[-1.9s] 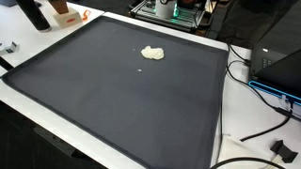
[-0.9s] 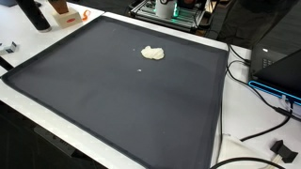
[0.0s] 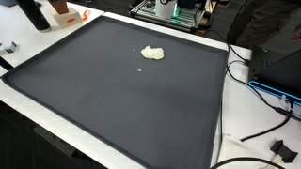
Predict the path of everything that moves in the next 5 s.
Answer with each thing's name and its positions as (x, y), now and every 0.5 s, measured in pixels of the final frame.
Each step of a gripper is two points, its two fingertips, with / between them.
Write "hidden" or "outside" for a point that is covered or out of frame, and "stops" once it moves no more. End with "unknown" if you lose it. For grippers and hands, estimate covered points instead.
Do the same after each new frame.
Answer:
thin wooden stick: hidden hidden hidden hidden (160, 6) (164, 15) (168, 26) (166, 36) (163, 41) (159, 44) (155, 47)
gripper: outside outside outside outside outside (159, 10)/(162, 9) (163, 23)/(165, 22) (161, 33)/(163, 32) (159, 39)/(160, 38) (156, 43)/(157, 43) (153, 44)/(154, 44)

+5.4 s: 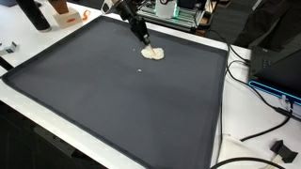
thin wooden stick: (152, 49) (151, 46) (149, 43) (146, 38) (141, 35) (137, 28) (134, 27) (131, 29) (127, 31) (130, 33) (133, 36)
gripper: (148, 45)/(149, 44) (145, 43)/(146, 43) (147, 38)/(148, 38) (144, 33)/(145, 34) (141, 29)/(142, 31) (137, 23)/(138, 25) (135, 22)/(136, 24) (132, 25)/(133, 28) (129, 28)/(130, 30) (131, 31)/(132, 33) (136, 35)/(137, 38)

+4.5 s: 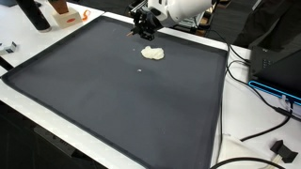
thin wooden stick: (130, 33) (133, 36) (136, 39) (139, 39) (145, 36) (154, 30) (165, 23) (167, 19) (167, 20) (165, 25) (161, 36)
gripper: (132, 31)/(133, 34) (136, 35)/(137, 38) (139, 37)/(140, 39) (140, 37)/(142, 39) (145, 33)/(147, 35) (155, 25)/(157, 26) (163, 17)/(166, 18) (166, 12)/(169, 12) (166, 12)/(168, 12) (164, 20)/(166, 20) (159, 32)/(162, 32)

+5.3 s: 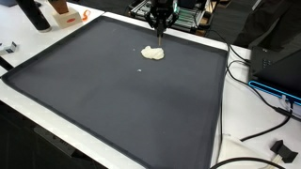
thin wooden stick: (159, 41) (158, 47) (155, 49) (155, 50) (154, 50) (154, 47) (155, 42) (155, 35) (158, 26) (160, 18) (162, 14)
gripper: (158, 36)/(161, 36) (156, 43)/(159, 43) (153, 45)/(156, 45) (153, 46)/(155, 46) (152, 47)/(154, 47) (152, 46)/(154, 46) (151, 41)/(154, 41) (153, 30)/(156, 30) (155, 19)/(158, 20) (159, 9)/(162, 9) (161, 4)/(164, 4)

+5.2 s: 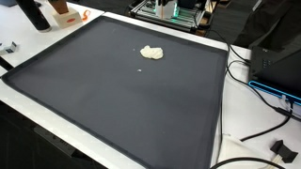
thin wooden stick: (162, 12) (149, 29) (142, 33) (137, 37) (137, 38) (137, 39) (134, 40) (132, 41) (131, 42) (129, 42) (129, 44)
gripper: (160, 5)/(163, 5) (147, 22)/(150, 24) (141, 30)/(144, 31) (136, 31)/(138, 33) (137, 33)/(138, 35) (137, 35)/(138, 37) (134, 37)/(136, 39) (132, 38)/(133, 40) (131, 39)/(132, 41) stops

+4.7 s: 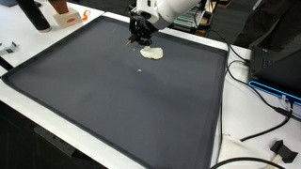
thin wooden stick: (129, 42) (130, 46) (134, 52) (141, 56) (148, 56) (153, 53) (156, 50) (158, 48) (158, 49) (158, 52) (157, 54)
gripper: (130, 40)/(131, 42) (131, 43)/(133, 45) (135, 49)/(137, 50) (140, 52)/(143, 53) (146, 52)/(149, 52) (151, 49)/(154, 49) (154, 44)/(156, 44) (155, 43)/(157, 42) (154, 47)/(157, 46) (153, 50)/(155, 49) (153, 52)/(155, 51)

